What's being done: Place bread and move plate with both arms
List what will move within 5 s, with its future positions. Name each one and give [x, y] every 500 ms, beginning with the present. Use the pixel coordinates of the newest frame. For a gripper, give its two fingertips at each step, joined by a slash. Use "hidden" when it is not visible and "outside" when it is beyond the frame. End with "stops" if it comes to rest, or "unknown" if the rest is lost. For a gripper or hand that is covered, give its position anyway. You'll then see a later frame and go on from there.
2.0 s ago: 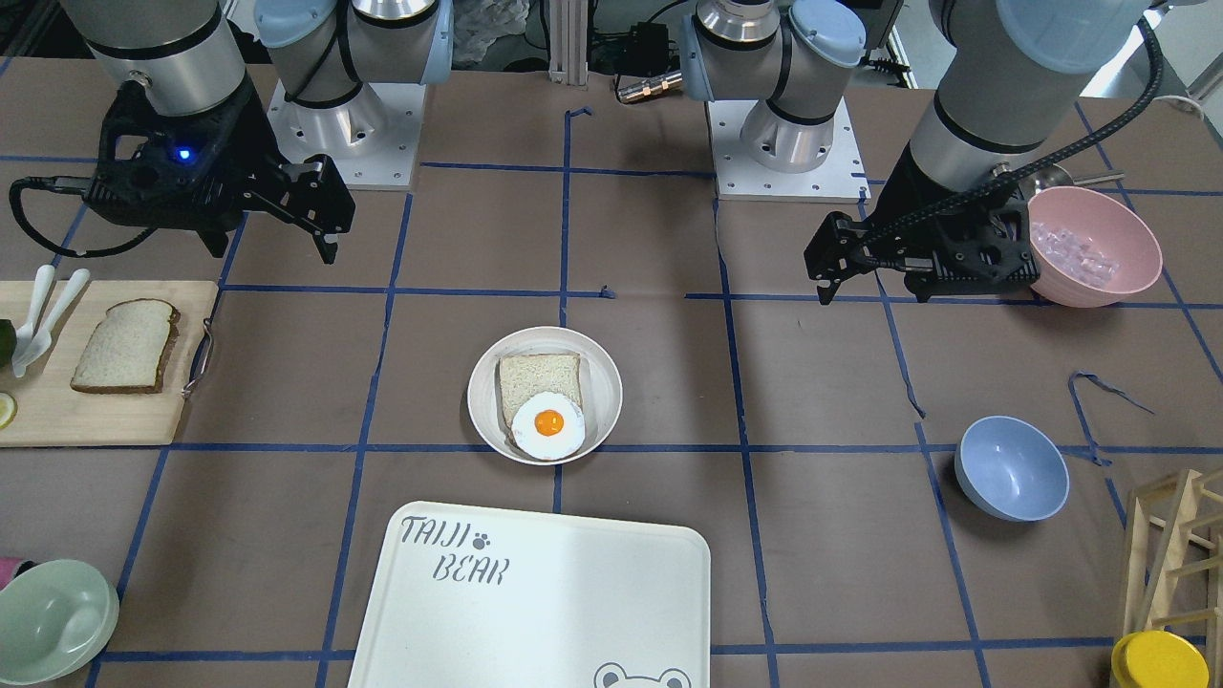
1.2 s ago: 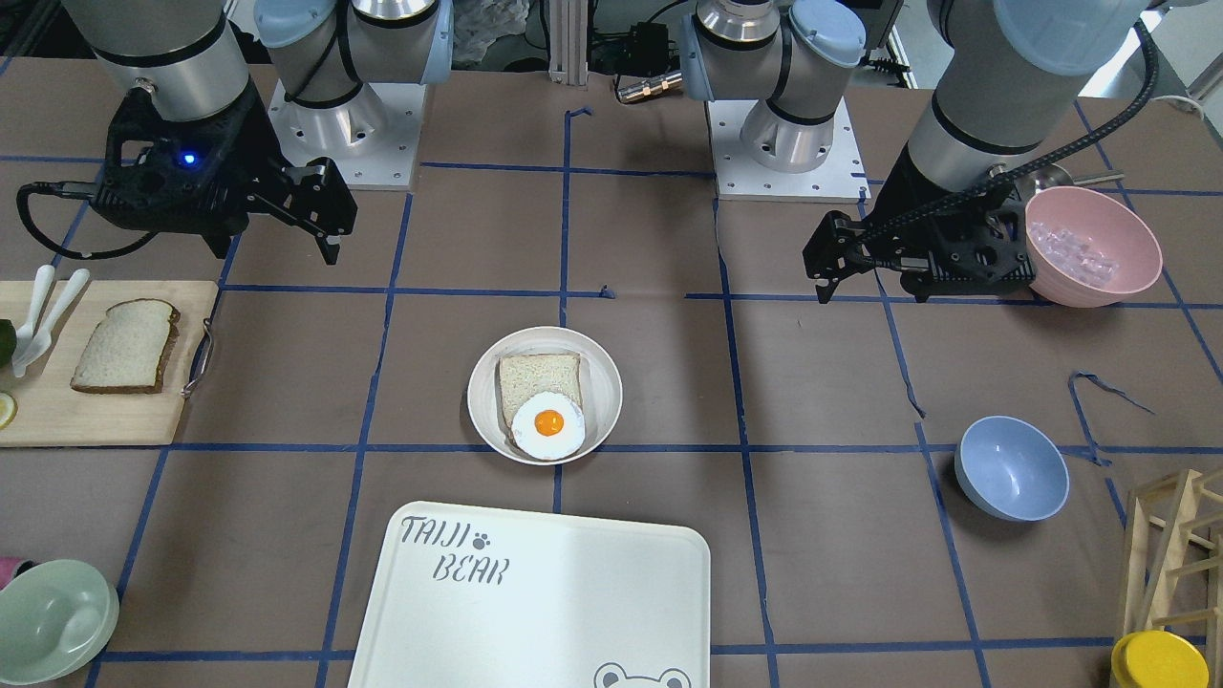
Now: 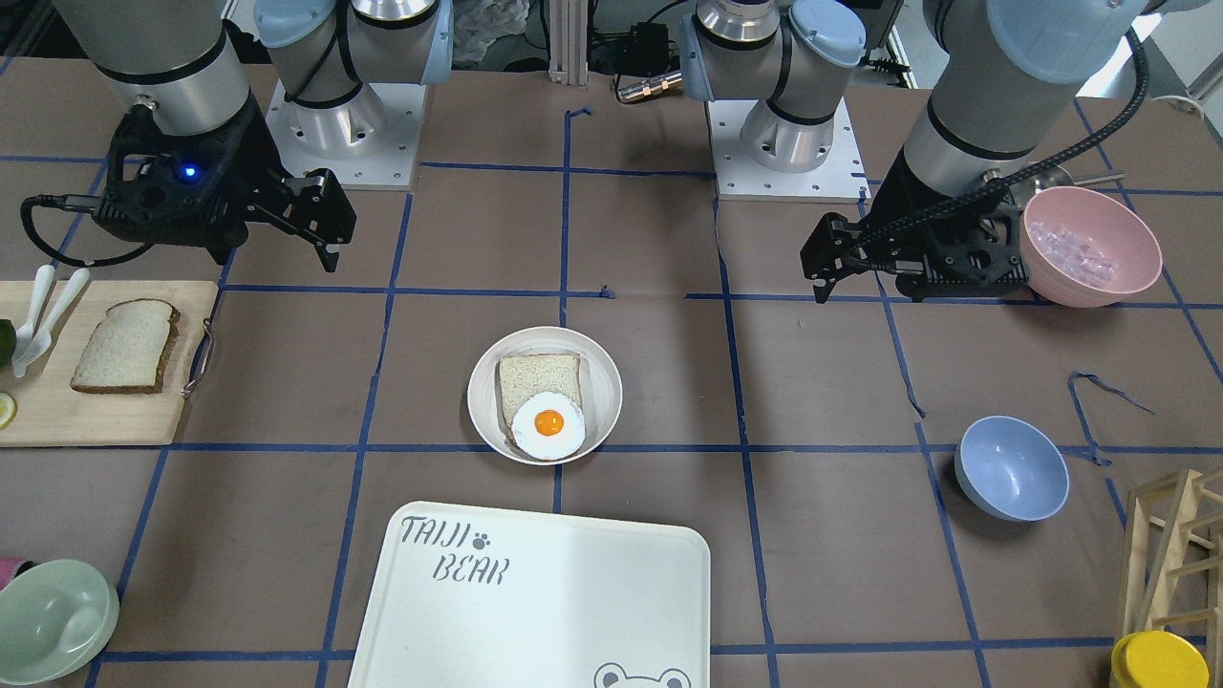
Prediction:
bread slice with brown crust: [126, 346] [126, 346] [126, 346] [126, 346] [126, 346] [126, 346] [126, 346] [126, 346] [123, 347] [106, 353] [89, 358]
robot's right gripper: [330, 263]/[232, 257] [330, 266]/[232, 259] [324, 271]/[230, 264] [237, 309]/[147, 294] [203, 363]/[128, 350] [183, 357]/[143, 349] [183, 351]/[146, 344] [183, 346]/[152, 339] [177, 343]/[160, 340] [163, 341]/[161, 340] [133, 327]/[131, 327]

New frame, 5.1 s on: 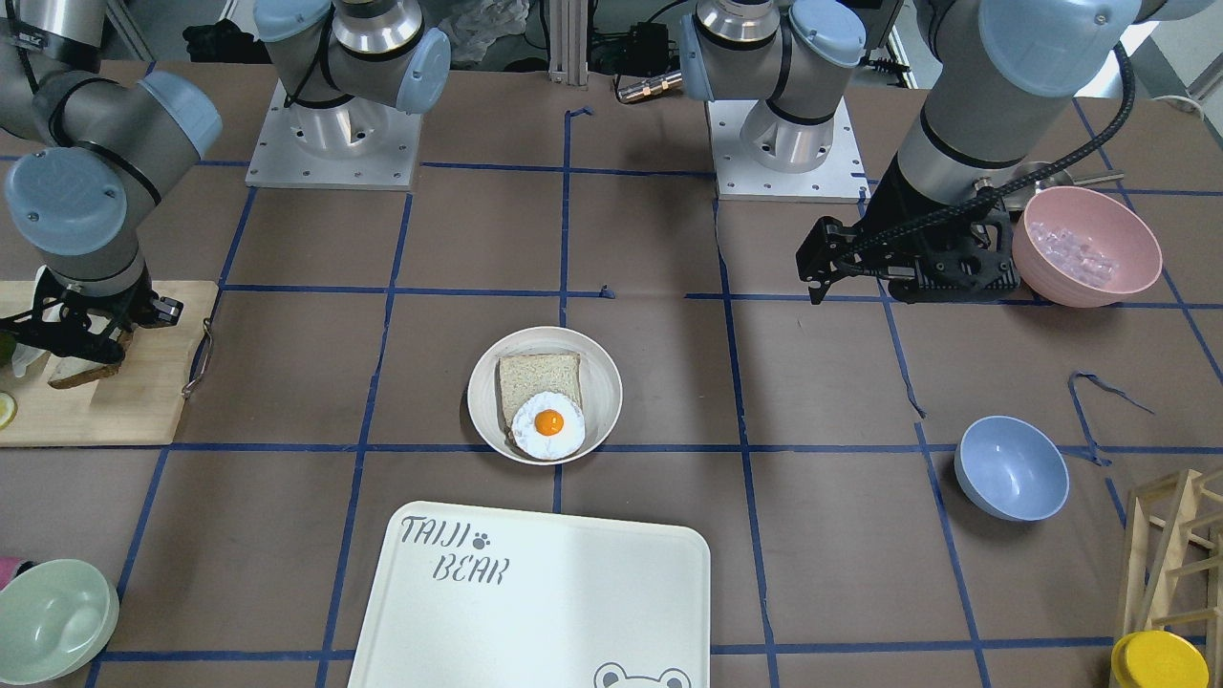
bread slice with brown crust: [86, 359] [110, 355] [247, 348] [396, 335] [441, 361] [486, 386] [523, 407] [530, 407] stops
robot's left gripper: [902, 297]/[817, 297] [902, 298]/[817, 298] [903, 299]/[818, 299] [905, 300]/[819, 301] [905, 301]/[820, 302] [904, 302]/[819, 302] [904, 301]/[819, 302] [904, 304]/[819, 305] [896, 313]/[813, 314] [873, 337]/[795, 340] [790, 397]/[715, 395]
robot's right gripper: [129, 323]/[127, 323] [111, 299]/[109, 299] [284, 301]/[282, 300] [439, 296]/[437, 295] [508, 330]/[506, 330] [552, 362]/[550, 361] [556, 372]/[554, 371] [570, 374]/[519, 370] [484, 337]/[400, 332] [447, 274]/[352, 277] [422, 250]/[326, 253]

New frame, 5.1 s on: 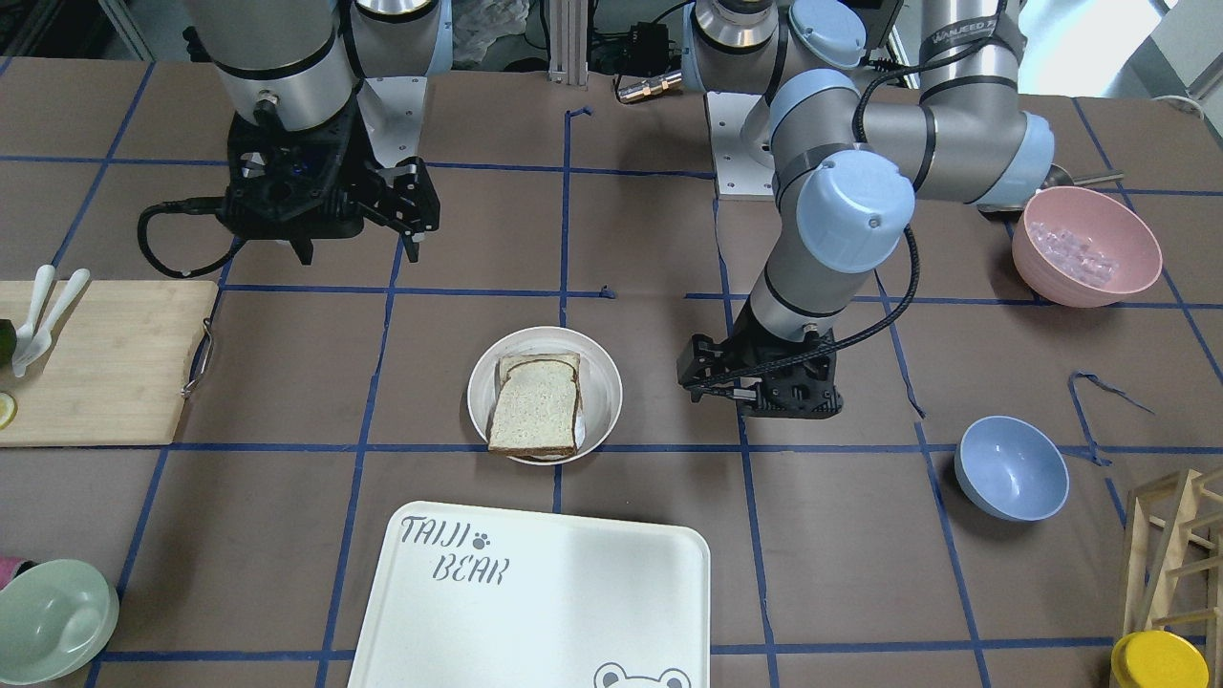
bread slice with brown crust: [535, 407] [535, 407] [535, 407] [535, 407] [539, 425] [541, 446] [538, 496] [528, 578] [521, 646] stops
round white plate: [545, 396] [545, 396] [545, 396] [545, 396] [546, 413] [551, 429] [550, 477] [541, 559] [533, 627] stops
pale square bread slice: [541, 390] [541, 390] [541, 390] [541, 390] [543, 406] [545, 421] [543, 467] [534, 548] [527, 616] stops
robot's left gripper: [773, 400]/[699, 397] [703, 416]/[636, 411] [663, 413]/[612, 408] [643, 412]/[602, 407] [623, 418]/[620, 418] [619, 418]/[616, 418] [651, 474]/[648, 474] [645, 587]/[641, 587] [625, 631]/[620, 630] [681, 601]/[614, 598] [790, 513]/[705, 515]
robot's right gripper: [409, 254]/[312, 256] [348, 267]/[247, 267] [307, 276]/[204, 273] [309, 270]/[206, 268] stops

